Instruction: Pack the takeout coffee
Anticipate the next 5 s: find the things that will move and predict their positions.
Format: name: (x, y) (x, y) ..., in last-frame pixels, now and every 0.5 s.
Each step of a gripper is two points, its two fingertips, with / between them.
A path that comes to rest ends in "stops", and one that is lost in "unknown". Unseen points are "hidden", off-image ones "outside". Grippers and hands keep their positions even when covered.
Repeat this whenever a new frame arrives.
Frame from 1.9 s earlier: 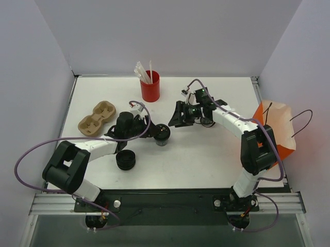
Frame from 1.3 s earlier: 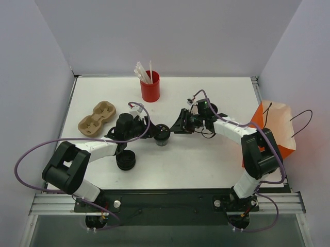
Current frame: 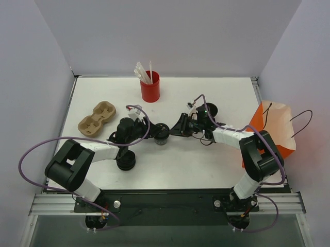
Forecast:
robot's left gripper: (154, 130)/(161, 130) (156, 130)/(163, 130) (157, 130)/(163, 130) (157, 130)/(164, 129) (154, 132)/(161, 131) (151, 131)/(157, 130) (151, 131)/(157, 130) (147, 133)/(153, 133) (147, 134)/(152, 133) (149, 133)/(154, 133) (152, 132)/(157, 132)
robot's right gripper: (169, 133)/(170, 134) (166, 124)/(173, 125) (165, 131)/(172, 131) (165, 131)/(169, 131) stops

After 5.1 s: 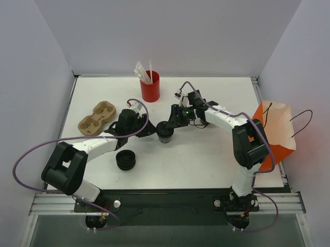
dark coffee cup with black lid: (165, 132) (163, 133) (154, 146) (154, 146) (154, 146) (156, 145) stops
robot's left gripper: (152, 132)/(158, 131) (147, 134)/(155, 132) (142, 134)/(149, 133) (139, 137)/(146, 137) (140, 141)/(146, 140) (144, 141)/(149, 140) (147, 140)/(151, 139) (140, 142)/(147, 140) (144, 143)/(152, 143) (142, 145)/(150, 145) (144, 142)/(152, 142)
robot's right gripper: (166, 130)/(170, 129) (163, 129)/(166, 129) (155, 142)/(157, 141) (155, 142)/(158, 141) (155, 142)/(158, 141) (157, 141)/(160, 140) (160, 141)/(162, 140) stops

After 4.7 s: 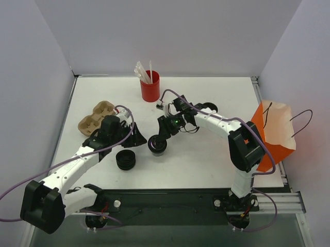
robot's left gripper: (139, 142)/(147, 141) (146, 142)/(154, 141) (146, 141)/(154, 141) (147, 140)/(155, 140) (147, 140)/(155, 139) (147, 140)/(155, 139) (147, 140)/(155, 139) (145, 139)/(153, 138) (139, 137)/(147, 136) (141, 138)/(147, 138) (143, 139)/(148, 138)
robot's right gripper: (159, 141)/(161, 139) (160, 142)/(162, 139) (160, 140)/(165, 136) (161, 136)/(169, 135) (164, 136)/(174, 138) (160, 137)/(170, 141) (161, 140)/(168, 142) (161, 137)/(165, 138) (158, 137)/(163, 136) (157, 141)/(160, 139) (158, 142)/(161, 141)

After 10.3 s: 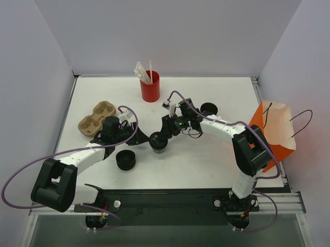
robot's left gripper: (146, 139)/(150, 139) (148, 138)/(152, 138) (152, 139)/(154, 139) (153, 139)/(154, 139) (153, 142)/(154, 141) (149, 142)/(155, 141) (147, 140)/(155, 139) (147, 144)/(155, 143) (148, 142)/(156, 141) (149, 141)/(157, 140) (151, 141)/(158, 139)
robot's right gripper: (159, 139)/(162, 137) (160, 139)/(162, 137) (162, 139)/(165, 137) (163, 138)/(166, 137) (163, 137)/(166, 136) (163, 136)/(166, 135) (160, 137)/(164, 137) (162, 137)/(166, 138) (163, 138)/(167, 139) (160, 140)/(165, 141) (161, 141)/(167, 143)

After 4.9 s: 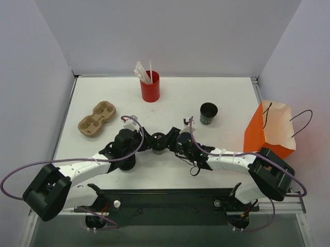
dark coffee cup with black lid: (159, 143) (162, 143) (164, 144) (164, 143) (163, 142) (161, 141) (161, 141) (164, 141) stops
robot's left gripper: (150, 141)/(158, 140) (153, 139)/(160, 139) (155, 138)/(162, 139) (157, 138)/(163, 139) (157, 138)/(163, 139) (154, 136)/(160, 137) (153, 135)/(159, 136) (157, 135)/(163, 137) (161, 134)/(166, 137) stops
robot's right gripper: (161, 141)/(166, 142) (167, 143)/(176, 144) (177, 143)/(181, 144) (173, 140)/(176, 140) (172, 141)/(174, 141) (169, 141)/(170, 142) (168, 140)/(169, 141) (178, 130)/(182, 131) (175, 136)/(178, 136) (174, 137)/(176, 138) (173, 138)/(174, 138)

